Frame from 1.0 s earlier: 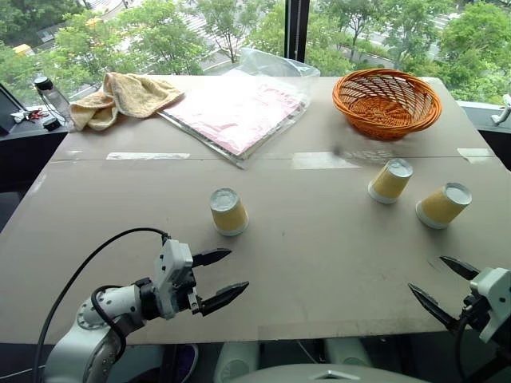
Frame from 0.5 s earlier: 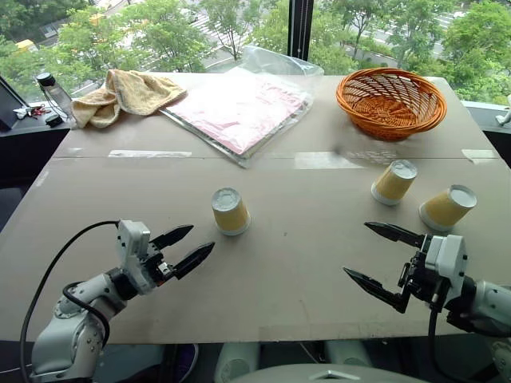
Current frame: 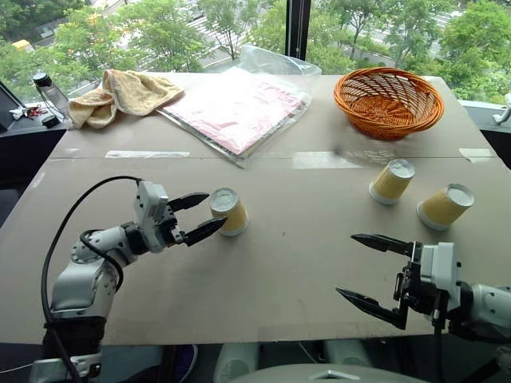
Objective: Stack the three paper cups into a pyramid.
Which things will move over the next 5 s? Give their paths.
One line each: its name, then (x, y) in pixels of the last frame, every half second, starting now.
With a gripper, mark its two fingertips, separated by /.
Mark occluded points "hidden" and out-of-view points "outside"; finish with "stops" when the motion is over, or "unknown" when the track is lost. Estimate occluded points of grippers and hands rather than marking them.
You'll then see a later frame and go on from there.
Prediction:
yellow paper cup: (230, 212) (246, 209) (279, 203) stops
yellow paper cup: (445, 207) (445, 207) (445, 207) (445, 207) (447, 207) (448, 207) (408, 214) (339, 218) (321, 209) stops
left gripper: (210, 195)/(228, 217) (241, 189)/(255, 207) (277, 183)/(291, 204) (284, 183)/(302, 214) (281, 195)/(292, 232) (278, 207)/(282, 250) (260, 207)/(263, 248) (227, 204)/(233, 237) (217, 211)/(223, 243) (217, 213)/(223, 245) (224, 209)/(229, 246)
right gripper: (335, 288)/(350, 236) (338, 286)/(359, 238) (342, 276)/(368, 233) (355, 262)/(384, 226) (392, 233)/(417, 210) (428, 204)/(450, 195) (403, 203)/(420, 192) (330, 214)/(345, 193) (312, 208)/(325, 186) (316, 195)/(336, 168) (348, 171)/(381, 145)

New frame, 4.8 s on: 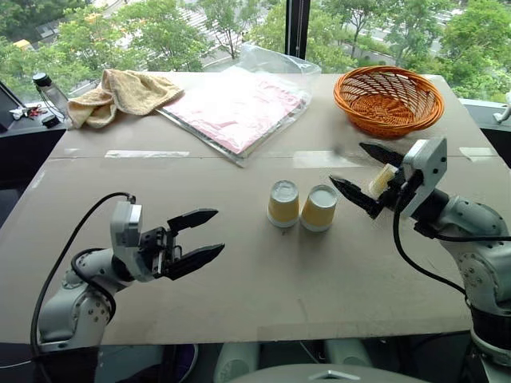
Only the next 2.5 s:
yellow paper cup: (391, 181) (391, 181) (391, 181) (342, 164) (314, 168) (307, 179)
left gripper: (219, 211)/(225, 245) (232, 207)/(236, 247) (230, 215)/(232, 258) (207, 215)/(210, 252) (190, 218)/(193, 253) (188, 205)/(190, 241)
right gripper: (328, 176)/(359, 144) (378, 163)/(414, 148) (380, 168)/(402, 161) (328, 156)/(347, 135) (297, 165)/(313, 136) (299, 165)/(320, 130)

